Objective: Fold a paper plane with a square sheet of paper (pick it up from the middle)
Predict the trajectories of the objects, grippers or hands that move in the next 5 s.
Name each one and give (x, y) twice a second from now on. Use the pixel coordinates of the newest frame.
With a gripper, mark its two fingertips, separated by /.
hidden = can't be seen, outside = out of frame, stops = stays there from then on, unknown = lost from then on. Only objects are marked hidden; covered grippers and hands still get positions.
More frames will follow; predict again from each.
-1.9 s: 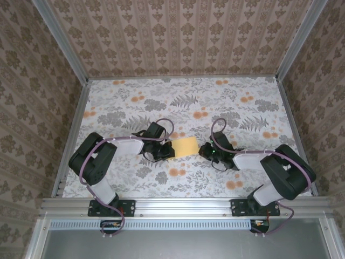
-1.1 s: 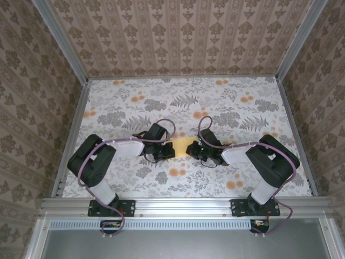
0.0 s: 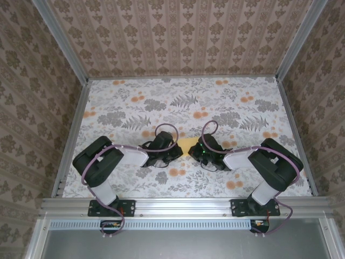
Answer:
folded yellow paper: (181, 148) (182, 147) (182, 147) (185, 149) (185, 150) (185, 152) (186, 153) (188, 153) (184, 150) (181, 146) (182, 147)
robot's left gripper: (181, 153)/(181, 153) (173, 154)/(173, 154) (162, 155)/(162, 155) (149, 147)/(152, 145) (131, 138)/(140, 132) (130, 144)/(141, 136) (132, 144)/(144, 136) (142, 143)/(154, 137) (150, 146)/(163, 140) (155, 149)/(165, 145) (147, 149)/(158, 143)
robot's right gripper: (190, 152)/(190, 152) (191, 153)/(191, 153) (191, 153)/(191, 153) (193, 147)/(195, 148) (172, 140)/(175, 141) (170, 151)/(173, 151) (179, 159)/(187, 158) (192, 148)/(202, 150) (187, 140)/(197, 142) (177, 138)/(184, 139) (171, 157)/(176, 158)

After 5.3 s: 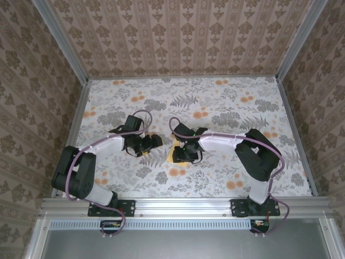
robot's left gripper: (149, 151)/(161, 145) (157, 154)/(167, 149) (161, 157)/(172, 152) (164, 158)/(175, 154) (167, 159)/(178, 156) (163, 159)/(175, 156) (165, 160)/(176, 157) (169, 158)/(178, 156) (173, 155)/(181, 152) (175, 153)/(183, 151) (178, 151)/(186, 148)
robot's right gripper: (176, 161)/(182, 161) (181, 149)/(188, 150) (184, 151)/(190, 152) (184, 150)/(190, 152) stops

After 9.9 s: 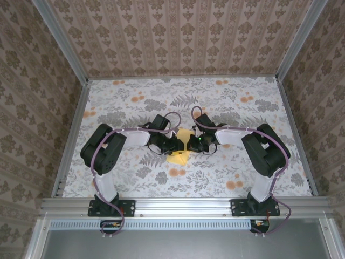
robot's left gripper: (181, 153)/(184, 151) (180, 153)/(183, 152) (179, 154)/(182, 153) (179, 154)/(181, 153) (179, 153)/(182, 152) (177, 147)/(179, 146) (174, 149)/(177, 148) stops
robot's right gripper: (188, 150)/(188, 150) (187, 150)/(188, 150) (187, 149)/(188, 150) (188, 145)/(190, 146) (187, 150)/(189, 150) (187, 150)/(188, 150) (187, 149)/(188, 150) (179, 154)/(181, 154) (178, 159)/(180, 159) stops

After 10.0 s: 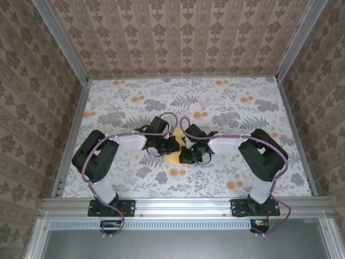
robot's left gripper: (178, 151)/(179, 150) (178, 153)/(179, 153) (177, 153)/(178, 152) (170, 146)/(171, 146) (167, 140)/(168, 140) (176, 149)/(177, 149) (172, 147)/(173, 146) (167, 142)/(168, 141) (172, 140)/(173, 140) (173, 146)/(174, 146) (173, 147)/(174, 146)
robot's right gripper: (181, 163)/(181, 163) (180, 162)/(181, 162) (181, 161)/(181, 161) (181, 162)/(182, 162) (181, 162)/(182, 162) (181, 162)/(182, 162) (181, 162)/(181, 162) (181, 161)/(181, 161) (180, 160)/(180, 160) (176, 155)/(176, 155) (177, 156)/(177, 156)

